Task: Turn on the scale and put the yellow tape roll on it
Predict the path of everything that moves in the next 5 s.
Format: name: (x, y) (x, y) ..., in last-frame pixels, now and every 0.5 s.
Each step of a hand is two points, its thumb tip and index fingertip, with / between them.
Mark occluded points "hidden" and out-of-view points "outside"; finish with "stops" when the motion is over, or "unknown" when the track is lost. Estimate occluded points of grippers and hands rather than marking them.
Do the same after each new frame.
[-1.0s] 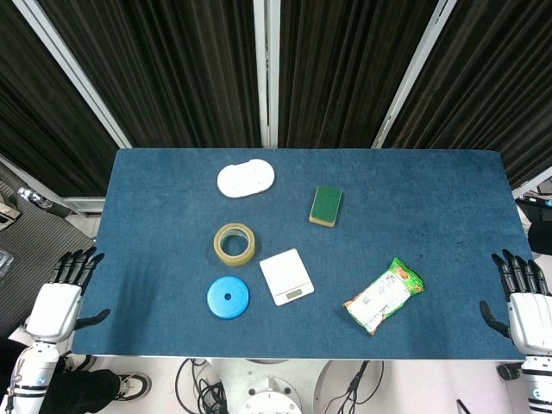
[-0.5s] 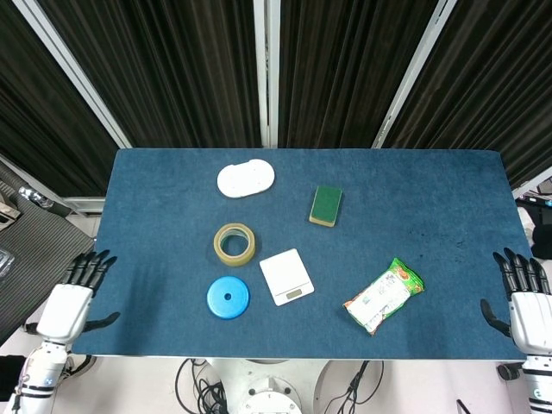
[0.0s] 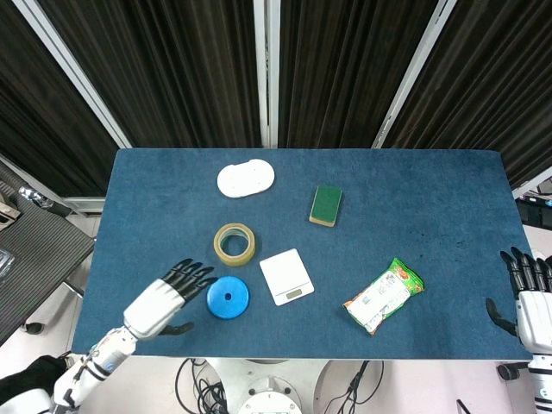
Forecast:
left robot hand: (193, 324)/(217, 279) (247, 338)/(276, 301) (259, 334)/(289, 302) (264, 328)/(292, 299) (262, 326)/(289, 298) (263, 324)/(288, 297) (263, 323)/(286, 294) (260, 308)/(285, 274) (250, 284)/(271, 237) (243, 268)/(260, 218) (242, 267)/(256, 228)
right robot hand: (488, 298)/(501, 251) (501, 301)/(518, 253) (504, 301)/(521, 254) (507, 299)/(524, 253) (508, 300)/(526, 254) (506, 301)/(524, 254) (504, 302)/(521, 255) (508, 301)/(525, 254) stops

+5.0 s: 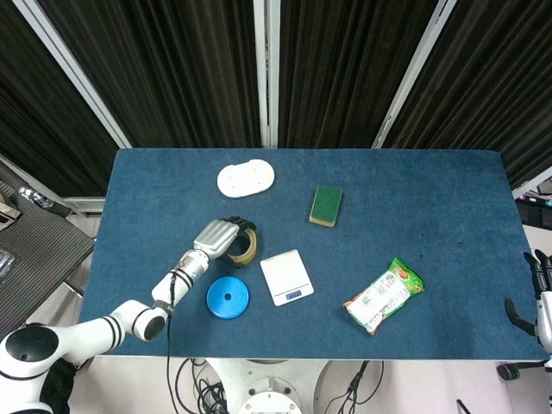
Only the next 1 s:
yellow tape roll: (236, 245) (279, 267) (284, 270)
left robot hand: (241, 267)/(256, 229) (280, 291)/(299, 250) (285, 294)/(307, 254)

